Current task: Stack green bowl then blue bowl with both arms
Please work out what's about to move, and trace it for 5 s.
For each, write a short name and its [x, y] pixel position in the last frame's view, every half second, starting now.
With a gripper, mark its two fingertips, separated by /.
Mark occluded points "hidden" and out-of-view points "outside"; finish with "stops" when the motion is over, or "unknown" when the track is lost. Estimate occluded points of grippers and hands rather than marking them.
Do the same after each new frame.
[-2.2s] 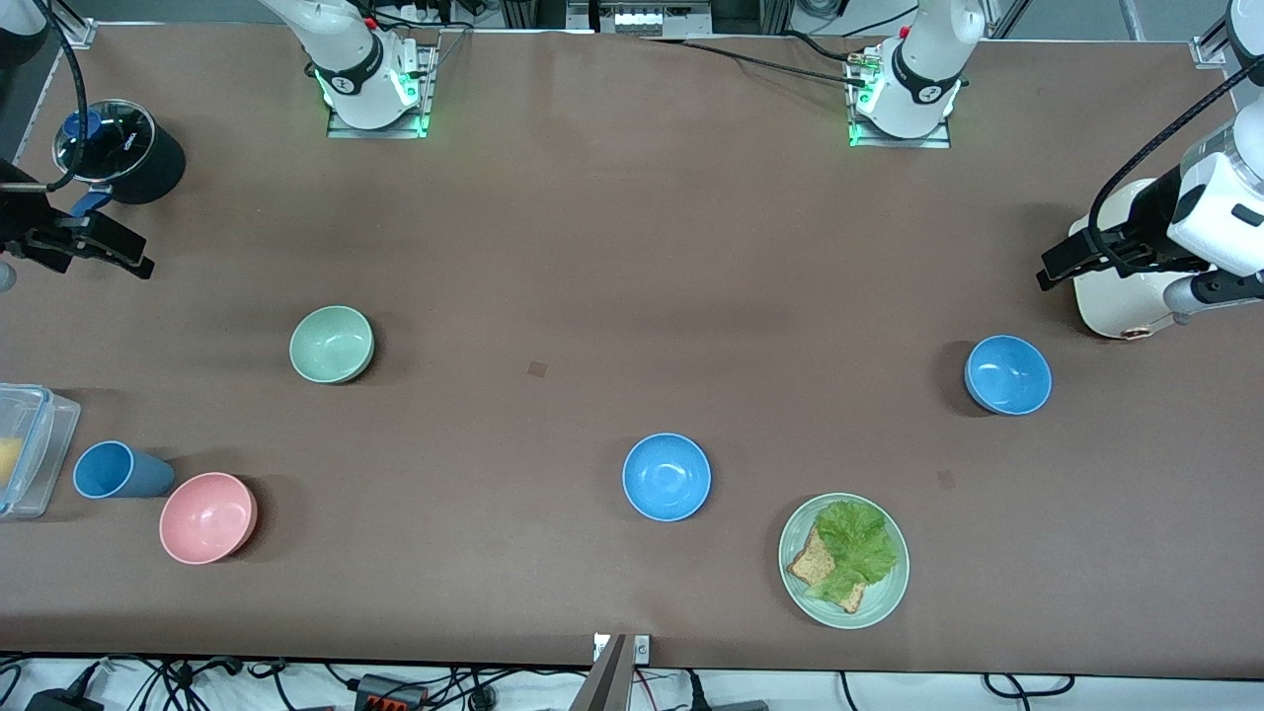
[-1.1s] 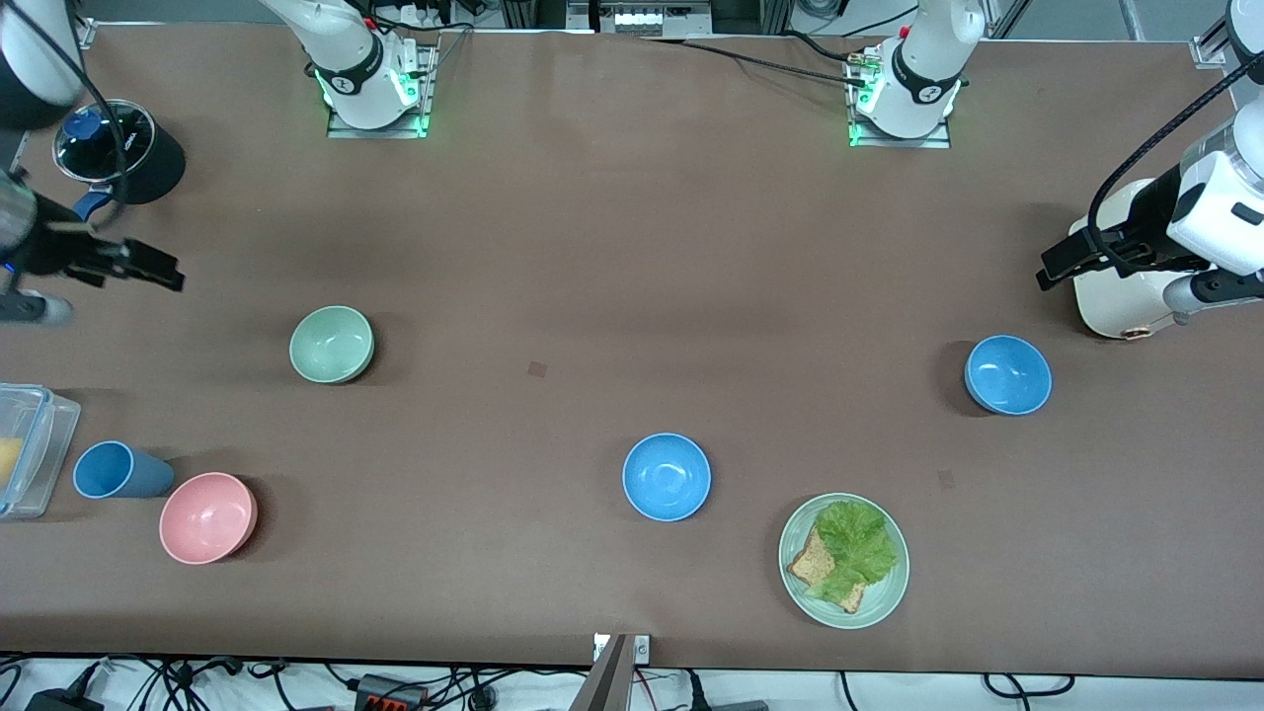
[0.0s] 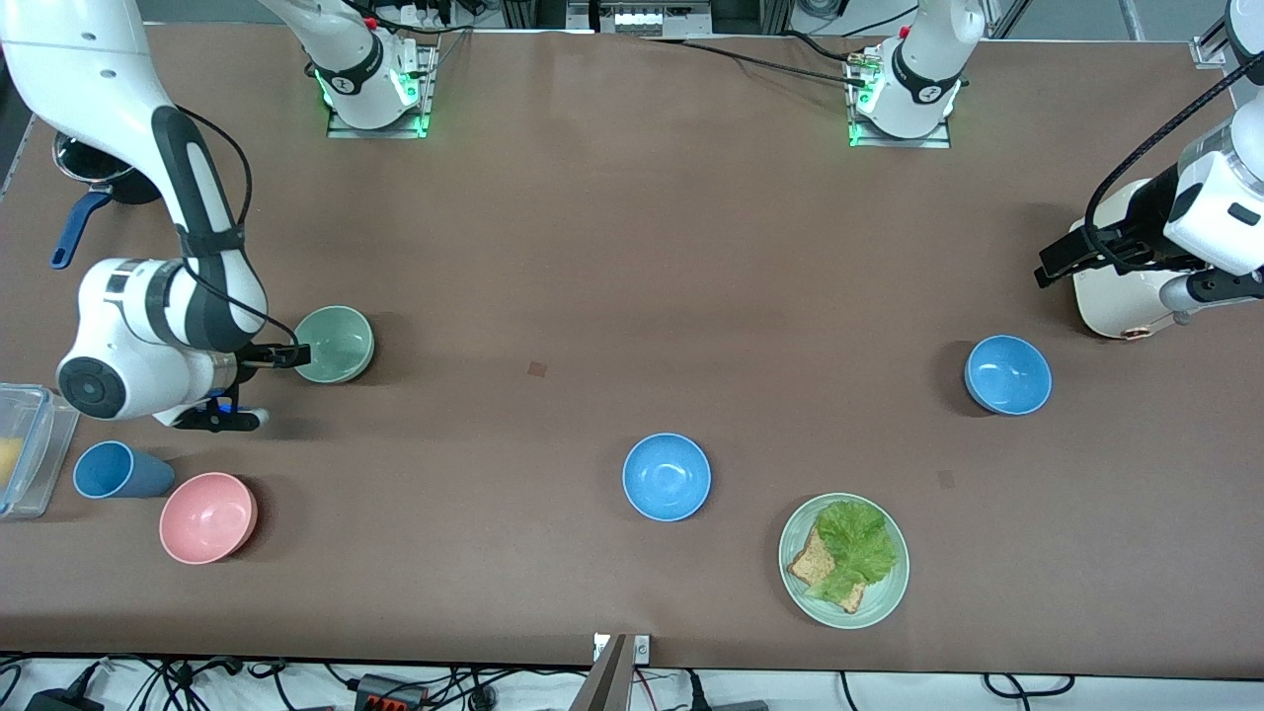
green bowl: [332, 344] [332, 344] [360, 342] [403, 338] [523, 300] [573, 288] [605, 282] [626, 278] stops
robot's left gripper: [1041, 280]/[1113, 269] [1041, 280]/[1113, 269] [1039, 281]/[1111, 269] [1039, 282]/[1110, 270] [1041, 284]/[1111, 272] [1028, 291]/[1098, 279] [1015, 310]/[1082, 298] [1035, 350]/[1103, 350] [1051, 384]/[1108, 387] [1030, 387]/[1084, 393] [1029, 374]/[1079, 382]
robot's right gripper: [251, 347]/[303, 349] [275, 344]/[309, 345] [297, 341]/[302, 341] [363, 336]/[365, 336] [486, 296]/[489, 296] [585, 275]/[588, 275] [586, 281]/[592, 281] [529, 291]/[578, 294] [321, 356]/[382, 373] [223, 358]/[288, 374] [53, 340]/[130, 349]

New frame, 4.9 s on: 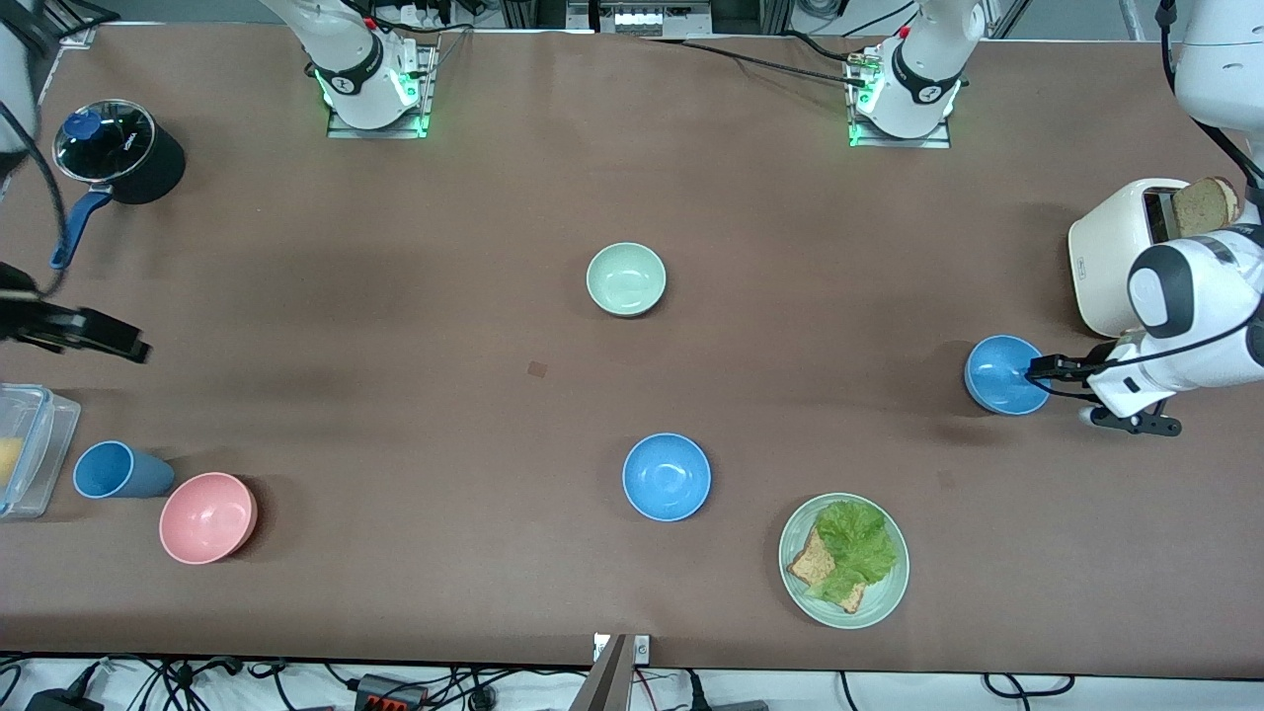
blue bowl: [1007, 375] [1007, 375] [1007, 375] [993, 369] [979, 363] [911, 348] [793, 323] [700, 307] [646, 290] [630, 280] [630, 277]
robot's left gripper: [1032, 375]/[1083, 383] [1023, 370]/[1067, 377] [1028, 373]/[1051, 376] [1036, 376]/[1038, 376] [1024, 370]/[1027, 371] [948, 347]/[951, 347] [828, 308]/[830, 307] [723, 291]/[725, 289] [675, 270]/[677, 268] [658, 258]/[660, 257] [649, 245]/[652, 244]
robot's right gripper: [72, 345]/[146, 355] [28, 318]/[108, 325] [59, 295]/[135, 301] [87, 268]/[159, 274] [82, 266]/[155, 272] [84, 267]/[158, 272] [91, 269]/[165, 272] stops

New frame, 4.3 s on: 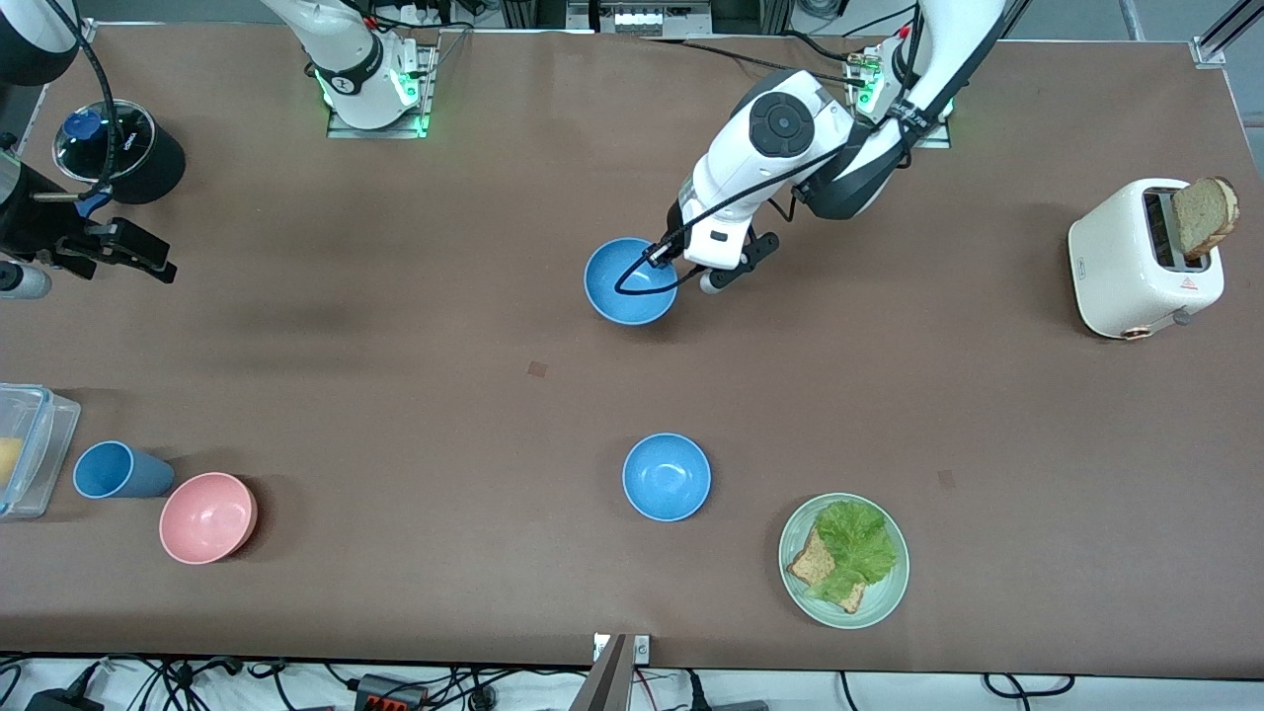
robot's left gripper: [658, 263]/[660, 261] [655, 252]/[657, 251] [649, 245]/[651, 244] [659, 262]/[661, 261] [651, 256]/[653, 255] [648, 258]/[656, 253] [654, 268]/[662, 263] [671, 281]/[682, 273] [711, 310]/[727, 301] [755, 326]/[809, 313] [852, 338]/[919, 329]

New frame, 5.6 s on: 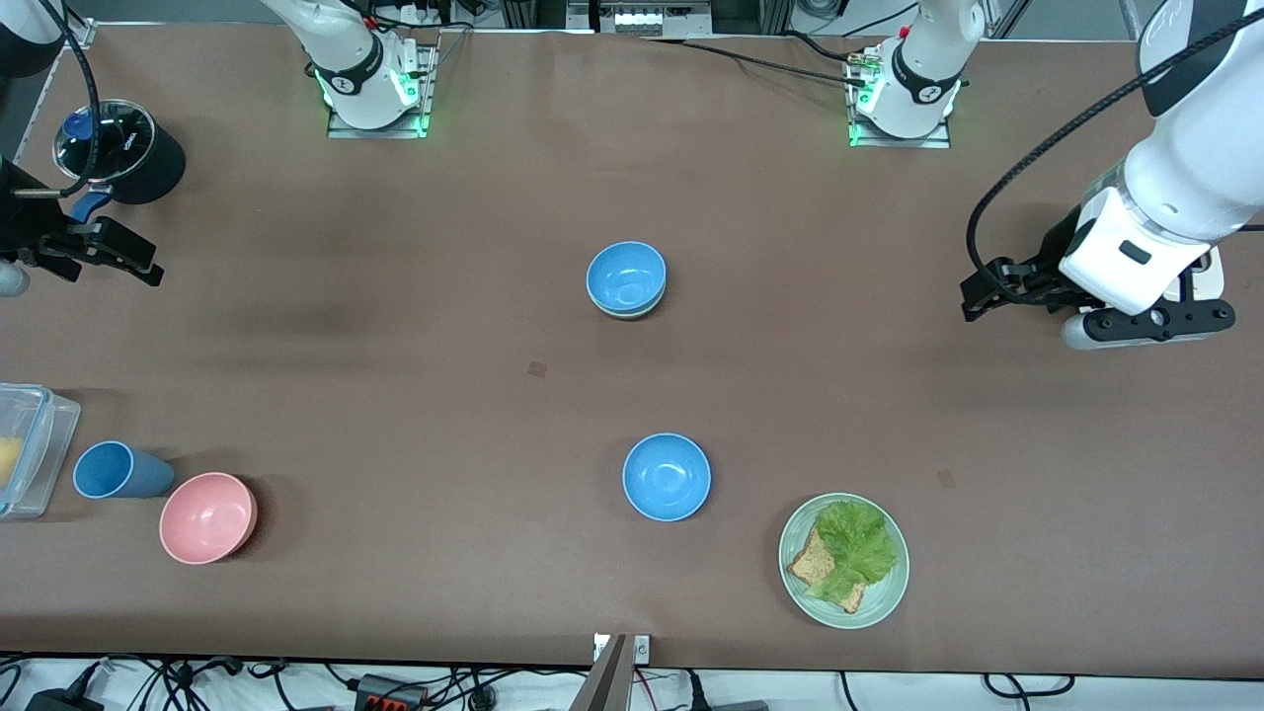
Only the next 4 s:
robot's left gripper: [967, 314]/[1043, 307] [970, 299]/[1047, 291] [1048, 283]/[1117, 271] [1038, 279]/[1115, 270] [1038, 269]/[1116, 259] stops

